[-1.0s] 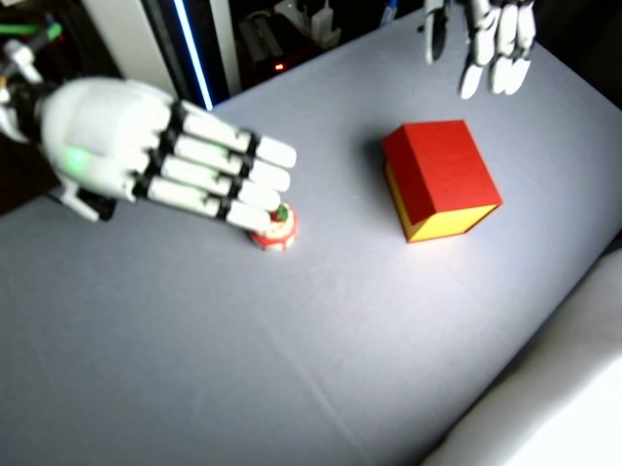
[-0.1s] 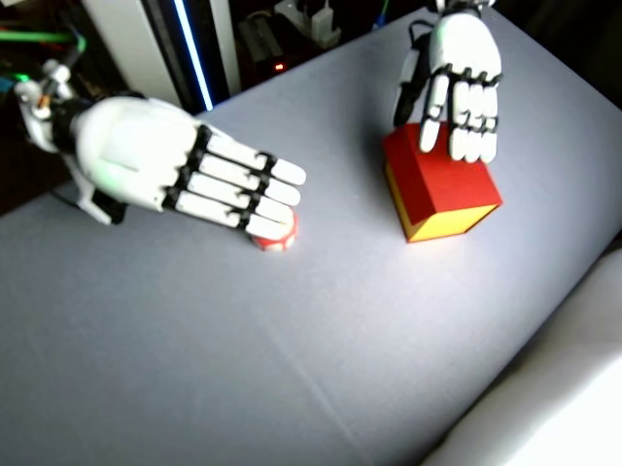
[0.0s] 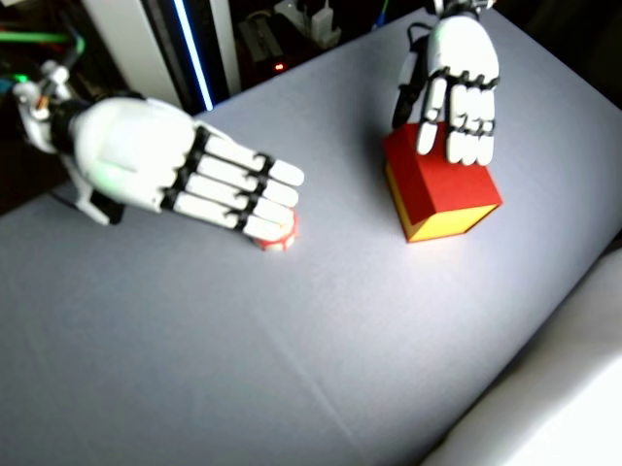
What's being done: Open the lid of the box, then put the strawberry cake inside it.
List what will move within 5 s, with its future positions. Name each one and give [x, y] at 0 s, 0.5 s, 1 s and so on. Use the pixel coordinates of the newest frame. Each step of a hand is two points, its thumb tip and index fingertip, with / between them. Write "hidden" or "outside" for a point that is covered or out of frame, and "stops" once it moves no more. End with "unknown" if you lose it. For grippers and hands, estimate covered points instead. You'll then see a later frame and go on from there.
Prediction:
red and yellow lidded box: [439, 182] [438, 183] [438, 183] [440, 184] [446, 188] [450, 185] [461, 181] [448, 192] stops
left robot hand: [238, 160]/[300, 179] [231, 163]/[294, 188] [231, 164]/[293, 191] [231, 163]/[292, 192] [231, 162]/[289, 195] [229, 162]/[286, 197] [227, 164]/[284, 199] [230, 166]/[287, 199] [243, 177]/[301, 202] [265, 200]/[312, 224] [300, 199]/[326, 211]
right robot hand: [397, 127]/[423, 150] [394, 137]/[428, 173] [383, 142]/[427, 173] [380, 149]/[426, 186] [394, 140]/[449, 177] [433, 106]/[521, 133] [488, 100]/[614, 96] [512, 98]/[605, 83] [458, 88]/[531, 84] [454, 74]/[516, 70] [446, 65]/[498, 64]

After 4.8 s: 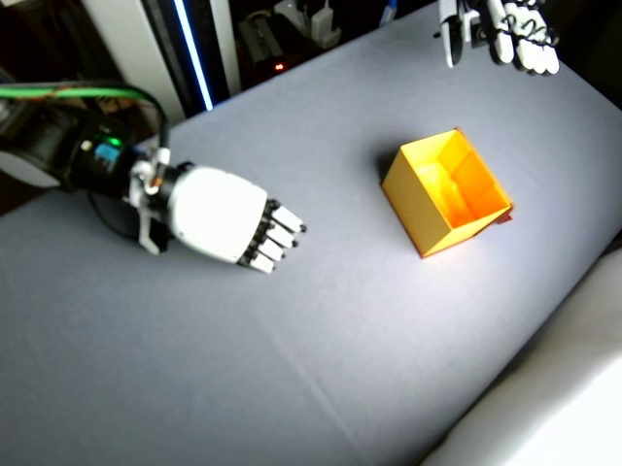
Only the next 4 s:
left robot hand: [274, 214]/[300, 230] [339, 178]/[365, 182] [430, 151]/[453, 151] [449, 154]/[473, 153] [468, 157]/[494, 155] [469, 150]/[523, 144] [472, 135]/[543, 122] [443, 107]/[517, 99] [342, 101]/[423, 93]
right robot hand: [451, 65]/[505, 61] [438, 65]/[487, 69] [435, 74]/[480, 85] [432, 77]/[478, 90] [430, 80]/[475, 94] [425, 79]/[474, 96] [428, 77]/[478, 92] [430, 68]/[482, 80] [437, 54]/[506, 51]

